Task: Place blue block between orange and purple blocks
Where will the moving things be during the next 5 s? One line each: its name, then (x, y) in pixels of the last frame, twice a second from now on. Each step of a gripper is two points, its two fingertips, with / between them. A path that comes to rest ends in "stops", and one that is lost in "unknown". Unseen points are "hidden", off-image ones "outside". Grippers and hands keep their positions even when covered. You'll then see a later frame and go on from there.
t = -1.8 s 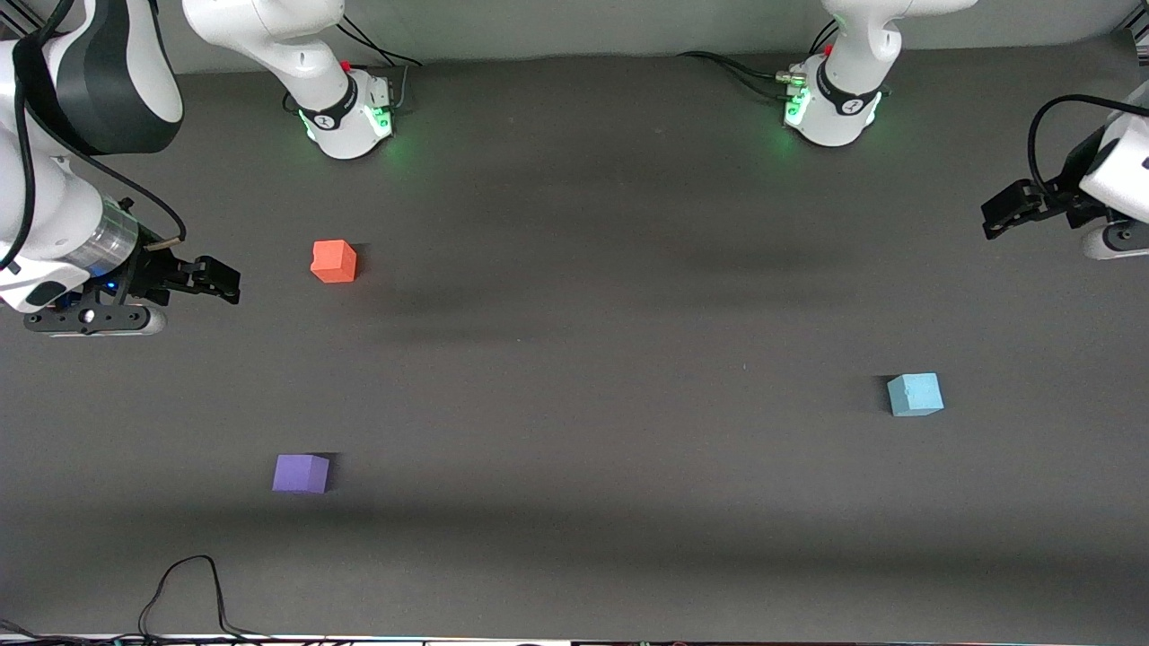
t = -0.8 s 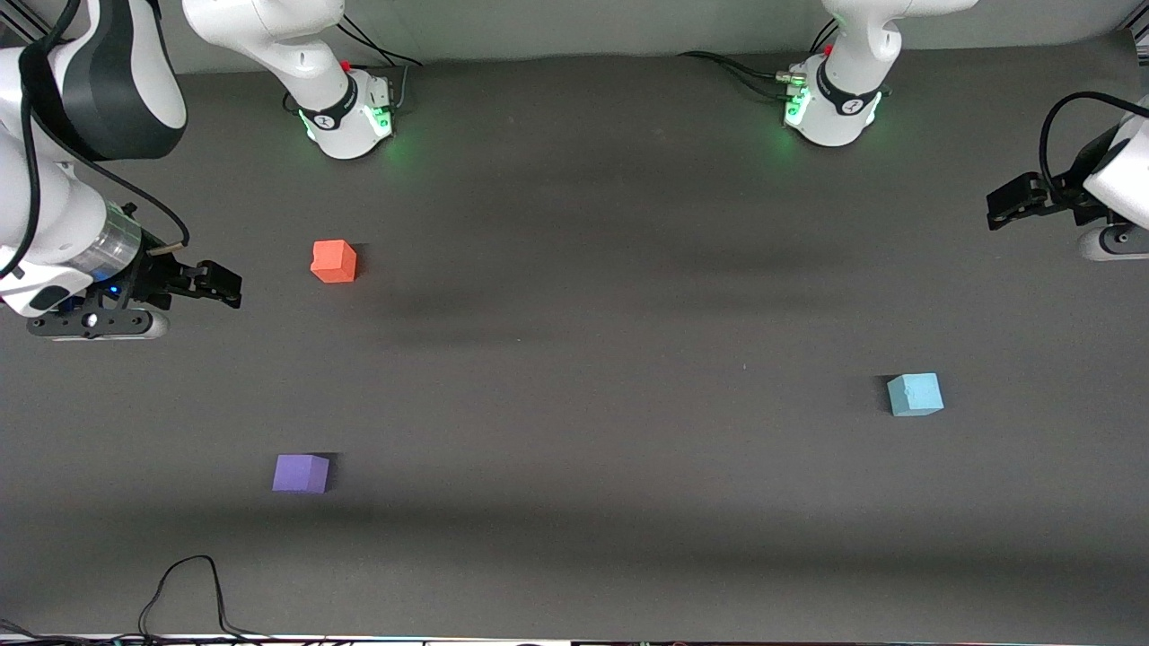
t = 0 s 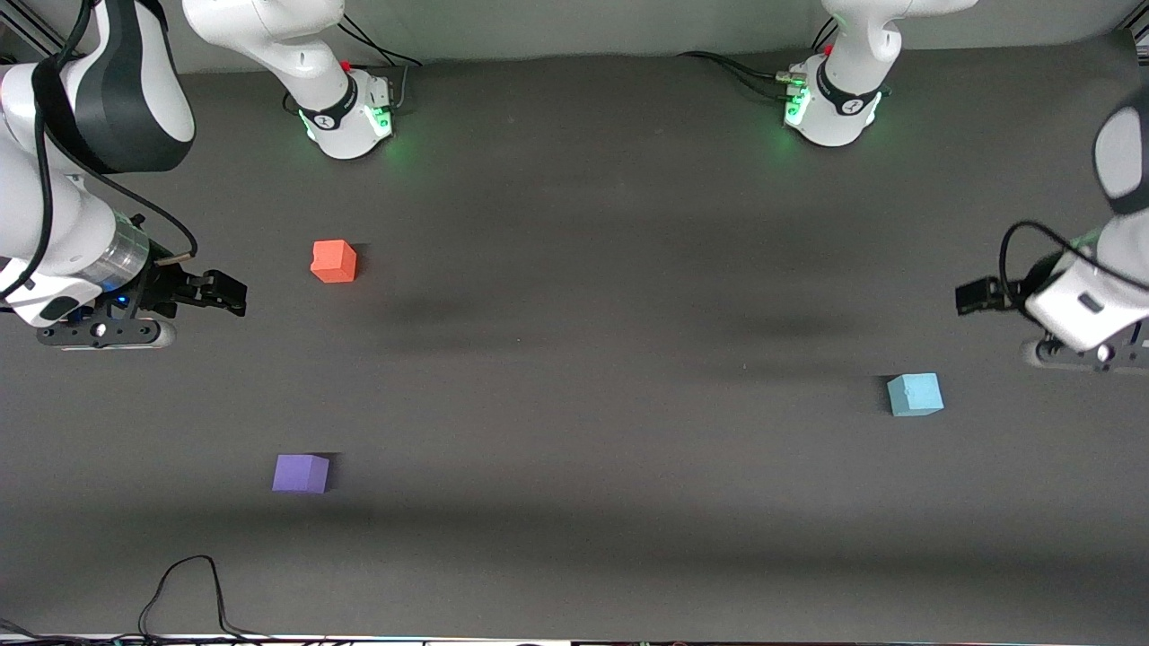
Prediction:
light blue block: (916, 395) (916, 395) (916, 395) (925, 383) (934, 359) (935, 303) (937, 247) (797, 257) (687, 295) (581, 329) (564, 321)
robot's left gripper: (963, 310)/(1034, 313) (935, 374)/(992, 381) (892, 389)/(941, 393) (893, 394)/(933, 397) (947, 347)/(979, 349) (1040, 225)/(1082, 227) (985, 216)/(1027, 217) (737, 256)/(776, 252) (582, 325)/(612, 318) (561, 334)/(587, 328) (544, 342)/(589, 331)

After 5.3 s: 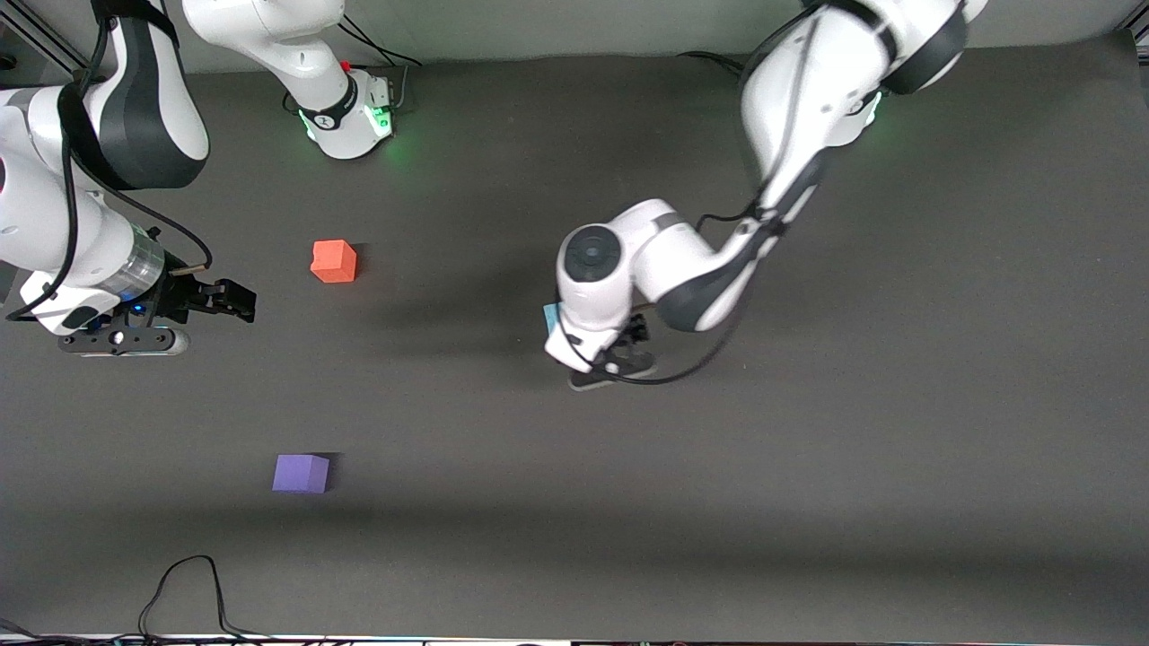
light blue block: (564, 321) (564, 321) (564, 321) (564, 321) (564, 321) (564, 321) (564, 321) (528, 325) (428, 334) (329, 344) (321, 356)
robot's left gripper: (574, 360)/(624, 347) (777, 364)/(839, 349) (904, 278)/(975, 267) (979, 267)/(1053, 255) (976, 258)/(1050, 249) (992, 257)/(1069, 244) (1033, 257)/(1111, 240) stops
robot's right gripper: (189, 317)/(250, 316) (189, 320)/(251, 318) (230, 325)/(289, 321) (315, 327)/(374, 318) (490, 309)/(542, 292) (534, 331)/(580, 318) (538, 328)/(583, 318) (553, 328)/(579, 322) (484, 345)/(514, 343) (317, 343)/(346, 342) (305, 357)/(331, 355)

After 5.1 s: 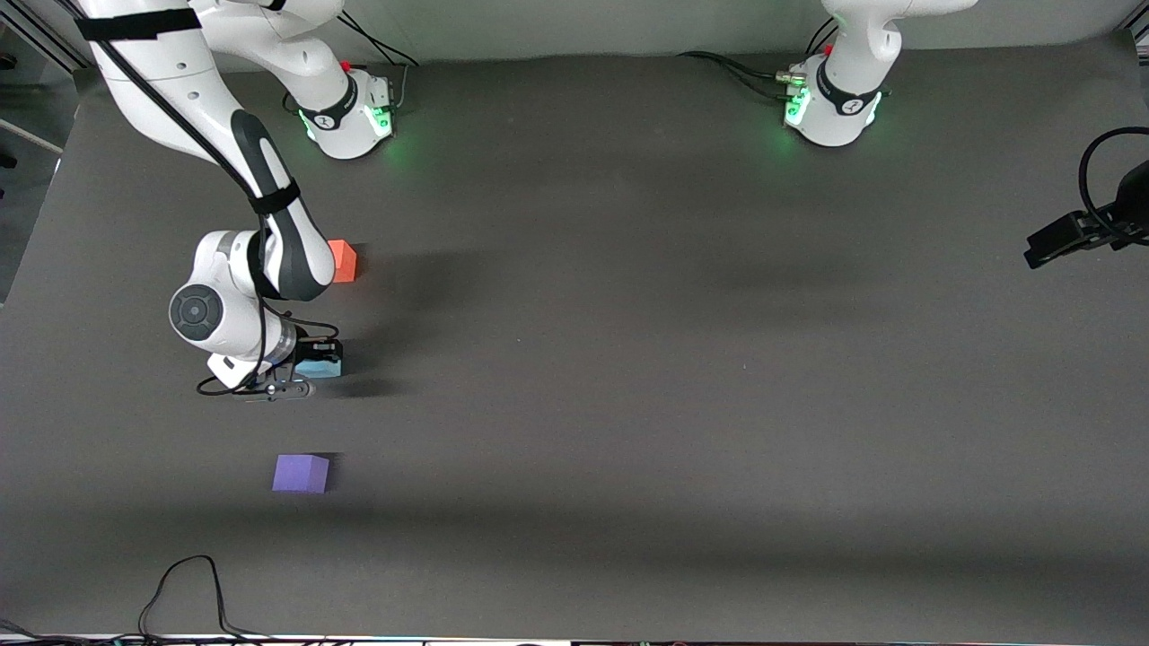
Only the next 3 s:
robot's right gripper: (308, 358)/(333, 357) (312, 359)/(337, 358) (308, 361)/(340, 359) (289, 360)/(335, 357) (217, 312)/(270, 303) (162, 263)/(224, 250) (147, 248)/(211, 236)

